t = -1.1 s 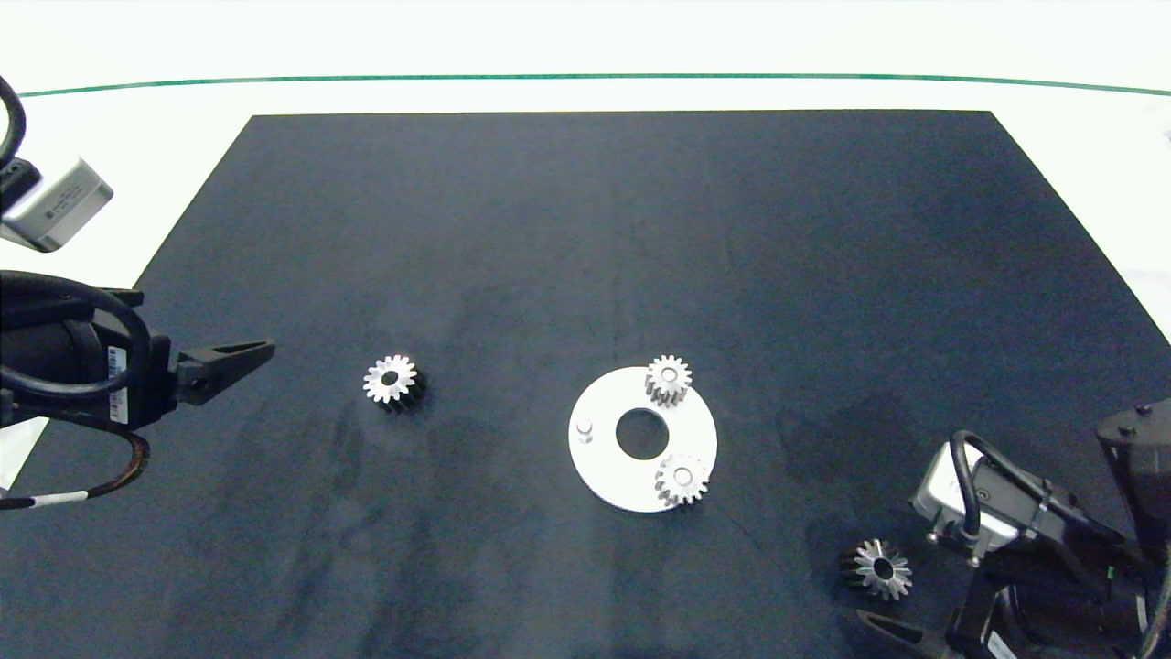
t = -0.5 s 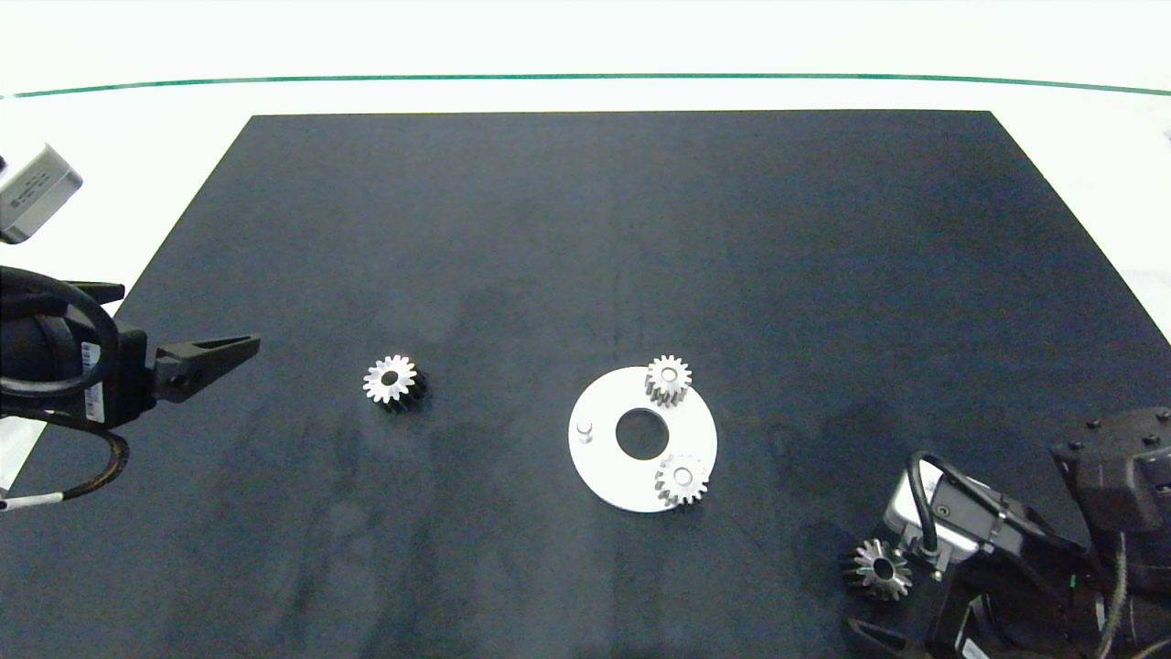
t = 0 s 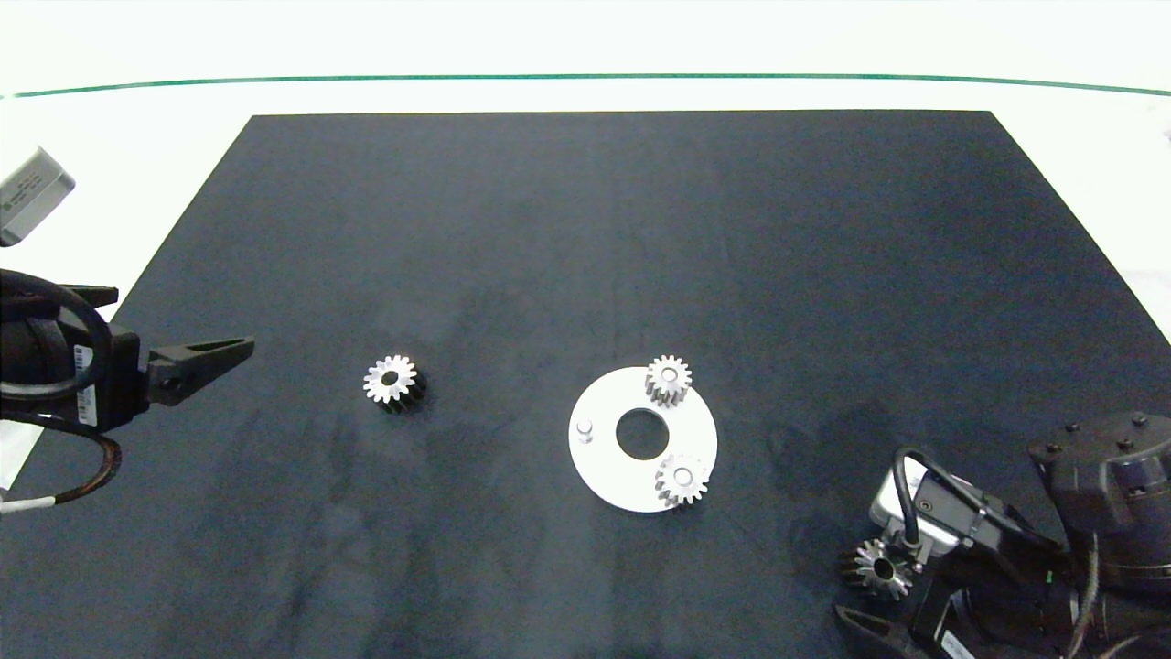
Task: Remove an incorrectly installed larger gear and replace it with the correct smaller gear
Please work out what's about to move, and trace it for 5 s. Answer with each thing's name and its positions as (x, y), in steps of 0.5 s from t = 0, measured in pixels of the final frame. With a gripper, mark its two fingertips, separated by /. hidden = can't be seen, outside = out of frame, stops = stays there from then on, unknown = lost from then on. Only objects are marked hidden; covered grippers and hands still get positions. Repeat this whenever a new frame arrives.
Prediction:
small dark metal gear: (878, 569) (878, 569) (878, 569) (880, 567) (882, 566) (886, 565) (887, 507) (812, 436) (723, 426) (666, 420) (628, 425)
robot's right gripper: (843, 599)/(886, 509) (844, 589)/(881, 516) (849, 586)/(880, 529) (854, 577)/(877, 537) (859, 572)/(874, 546) (865, 573)/(875, 554) (862, 509)/(875, 492) (797, 433)/(810, 416) (706, 435)/(719, 417) (649, 420)/(663, 404) (604, 424)/(619, 407)

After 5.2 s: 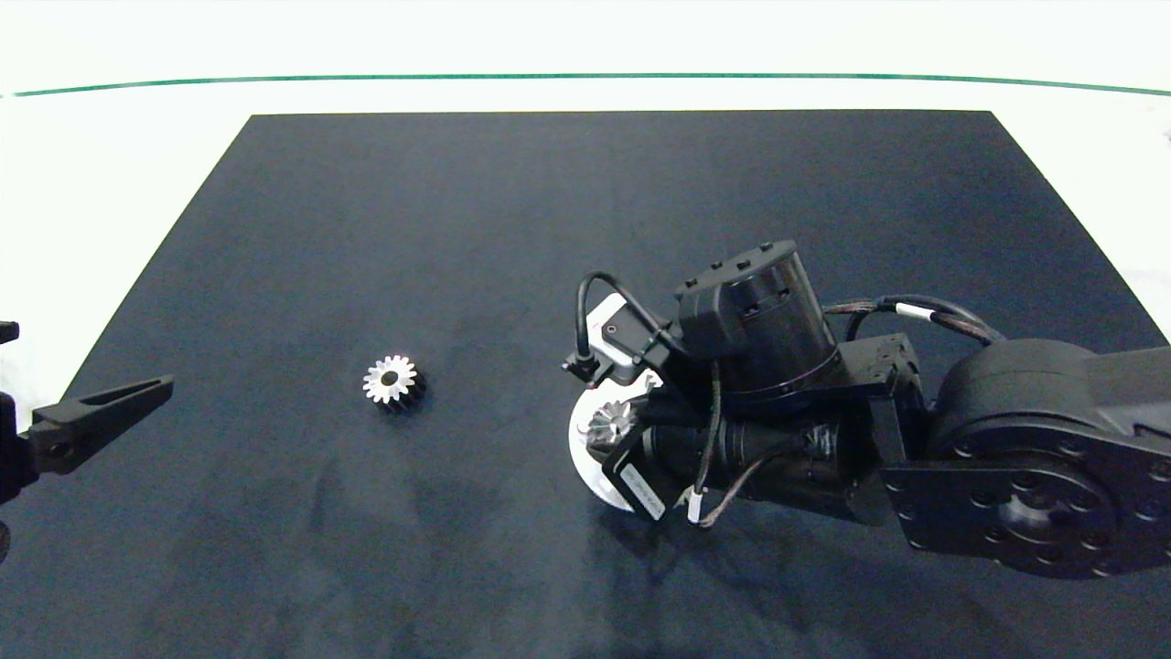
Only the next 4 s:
small dark metal gear: (613, 427) (599, 422) (588, 418) (582, 420) (581, 424) (582, 429) stops
robot's right gripper: (599, 429)/(613, 413) (584, 420)/(598, 405) (571, 422)/(585, 407) (567, 424)/(581, 409) (566, 428)/(580, 413) (539, 463)/(612, 385) (575, 427)/(657, 350) (786, 302)/(897, 243) outside

